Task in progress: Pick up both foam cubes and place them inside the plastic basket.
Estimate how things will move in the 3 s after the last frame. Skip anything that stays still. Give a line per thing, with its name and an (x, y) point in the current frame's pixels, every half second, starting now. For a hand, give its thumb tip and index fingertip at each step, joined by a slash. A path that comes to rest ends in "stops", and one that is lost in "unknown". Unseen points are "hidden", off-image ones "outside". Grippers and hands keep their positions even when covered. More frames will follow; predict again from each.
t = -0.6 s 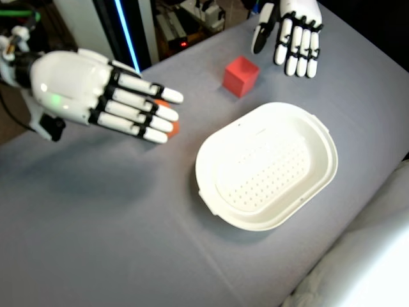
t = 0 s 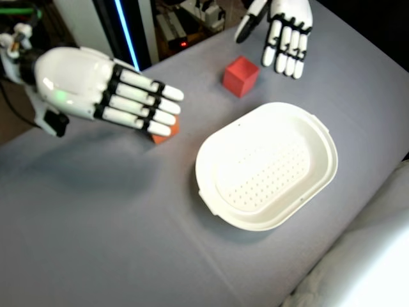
red foam cube: (241, 77) (243, 74) (245, 71) (265, 86) (297, 111) (288, 120) (278, 128)
orange foam cube: (159, 122) (158, 118) (157, 115) (180, 126) (219, 148) (235, 163) (251, 178)
left robot hand: (139, 75)/(183, 96) (142, 87)/(184, 106) (145, 98)/(184, 116) (169, 114)/(211, 133) (208, 134)/(254, 153) (190, 105)/(234, 126) (173, 75)/(213, 99)
right robot hand: (237, 42)/(265, 65) (236, 49)/(254, 74) (235, 56)/(243, 83) (252, 78)/(261, 104) (279, 110)/(298, 133) (281, 85)/(315, 100) (282, 61)/(332, 67)

